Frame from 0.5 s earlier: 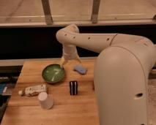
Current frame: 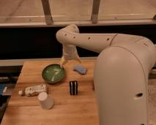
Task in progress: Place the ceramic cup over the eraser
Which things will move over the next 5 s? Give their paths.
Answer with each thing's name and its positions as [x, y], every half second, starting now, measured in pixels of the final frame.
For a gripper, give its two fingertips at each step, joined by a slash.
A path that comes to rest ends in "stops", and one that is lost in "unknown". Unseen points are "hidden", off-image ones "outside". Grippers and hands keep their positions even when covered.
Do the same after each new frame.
robot's right gripper: [62, 68]/[78, 63] [62, 68]/[78, 63] [62, 68]/[78, 63] [62, 68]/[78, 63] [56, 71]/[71, 64] [39, 81]/[55, 70] [30, 91]/[47, 76] [32, 92]/[48, 78] [32, 100]/[49, 86] [30, 105]/[47, 92] [31, 107]/[47, 94]

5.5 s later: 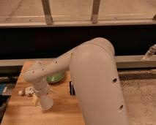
white ceramic cup: [46, 100] [46, 100] [44, 100] [49, 92] [54, 83] [67, 71] [77, 72] [76, 75] [75, 77] [74, 79] [73, 82]
robot's right gripper: [36, 107]/[52, 94] [40, 105]/[49, 97] [42, 100]/[43, 99] [45, 95]/[46, 94] [54, 83]/[55, 83] [66, 70]/[67, 69] [77, 71]/[78, 71] [77, 75]/[78, 75] [75, 76]/[76, 75] [73, 77]/[74, 76] [73, 80]/[75, 80]

